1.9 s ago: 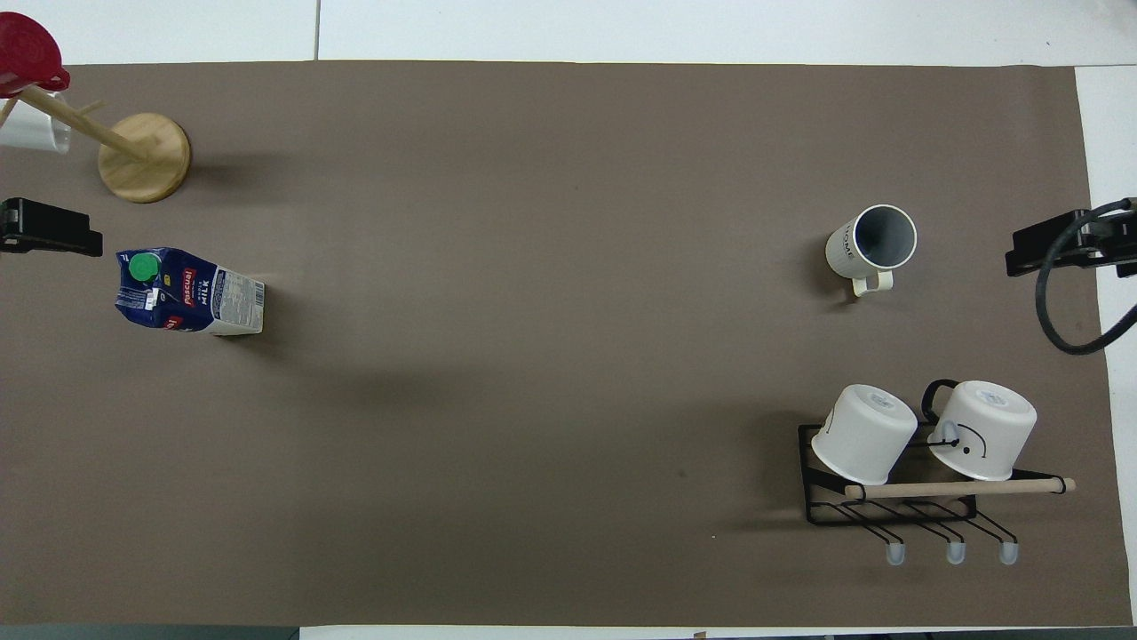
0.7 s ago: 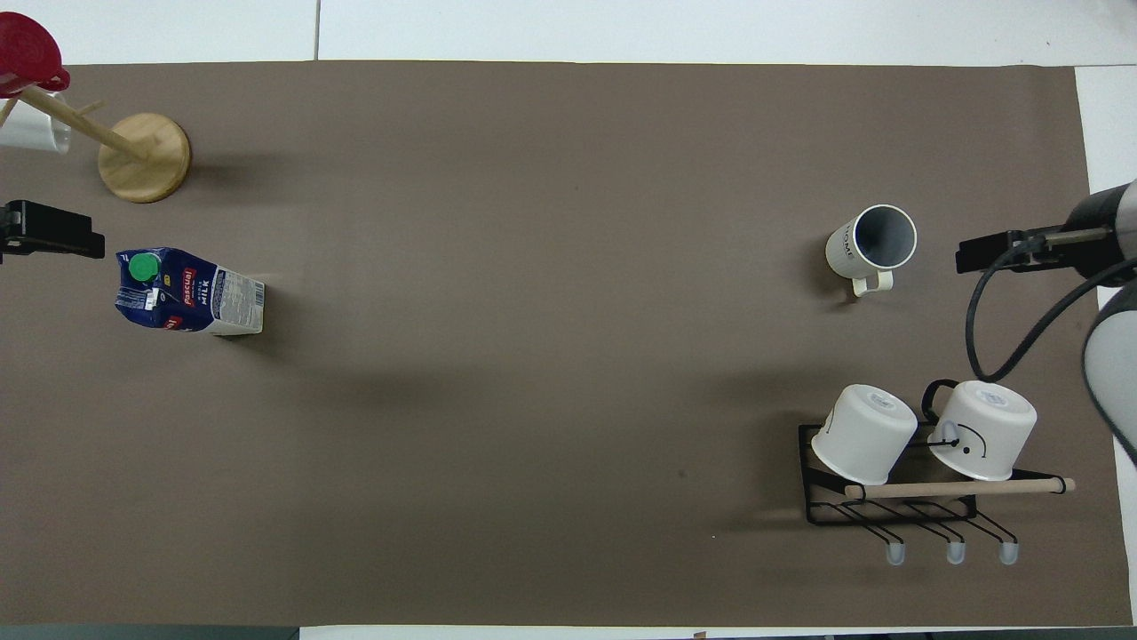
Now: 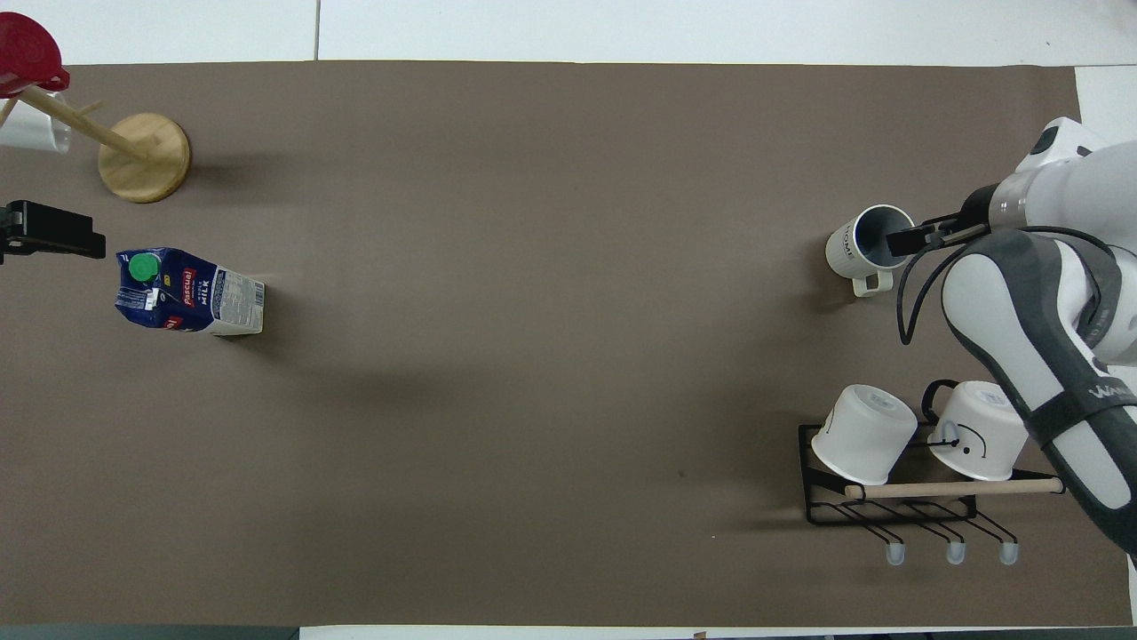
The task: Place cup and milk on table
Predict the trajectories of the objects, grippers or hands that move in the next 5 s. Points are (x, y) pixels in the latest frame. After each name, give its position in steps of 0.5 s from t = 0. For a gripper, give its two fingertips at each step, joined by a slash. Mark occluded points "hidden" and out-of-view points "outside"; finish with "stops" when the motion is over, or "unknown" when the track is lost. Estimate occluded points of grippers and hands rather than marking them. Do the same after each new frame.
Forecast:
white cup with dark interior: (870, 245) (870, 245) (869, 245) (840, 237) (741, 248) (643, 280) (622, 297) stops
blue milk carton: (190, 293) (190, 293) (190, 293) (190, 293) (191, 294) (170, 284) (192, 273) (296, 275) (448, 282) (514, 286) hidden
left gripper: (103, 236)/(103, 254) (138, 242)/(136, 258) (173, 258)/(171, 276) (185, 268)/(183, 285) (181, 271)/(179, 291) (148, 259)/(146, 279) (171, 247)/(170, 268) (294, 247)/(293, 268) (479, 250)/(476, 270) (556, 258)/(541, 282) (567, 267)/(543, 288)
right gripper: (887, 238)/(892, 254) (879, 249)/(887, 267) (879, 243)/(886, 261) (849, 236)/(856, 254) (745, 251)/(752, 267) (645, 288)/(652, 304) (624, 306)/(631, 322) (621, 305)/(630, 322) (649, 264)/(656, 284) (774, 206)/(778, 228) (925, 227)/(926, 248)

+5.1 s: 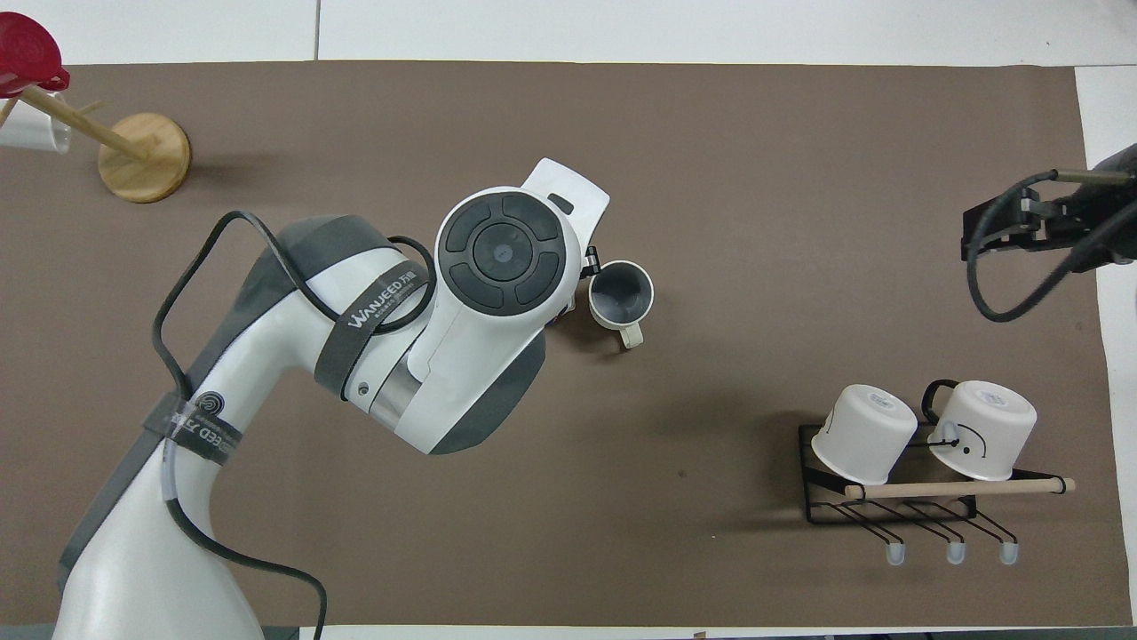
left gripper: (565, 268)/(540, 288) (559, 268)/(530, 288) (543, 258)/(519, 278) (487, 227)/(484, 248) (340, 217)/(343, 238) (161, 235)/(160, 255) (92, 249)/(90, 270) (61, 247)/(59, 269) (67, 247)/(65, 268) stops
right gripper: (963, 238)/(963, 260) (1045, 264)/(1047, 285) (1039, 262)/(1041, 283) (1034, 252)/(1036, 273) (1031, 249)/(1032, 270) (1029, 249)/(1029, 270) (1029, 247)/(1029, 269) (1029, 239)/(1030, 260) stops

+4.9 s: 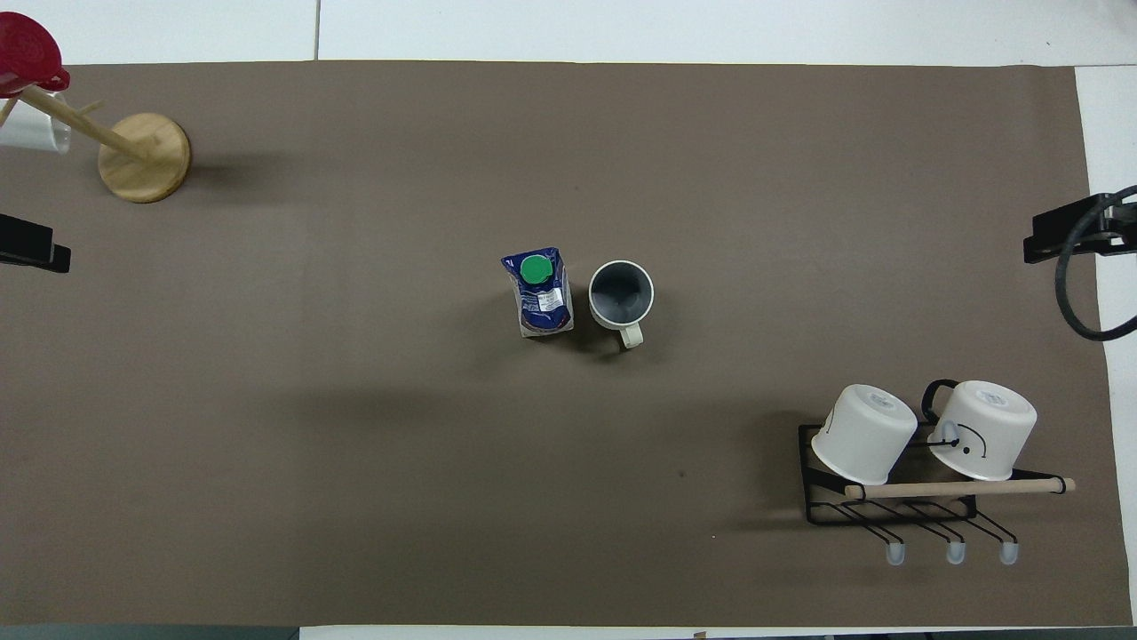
right gripper: (1023, 240)/(1025, 261) (1014, 242)/(1016, 263) (1013, 245)/(1015, 266) (1013, 245)/(1014, 267) (1011, 245)/(1013, 267) (1003, 250)/(1005, 272) (1000, 252)/(1002, 274) stops

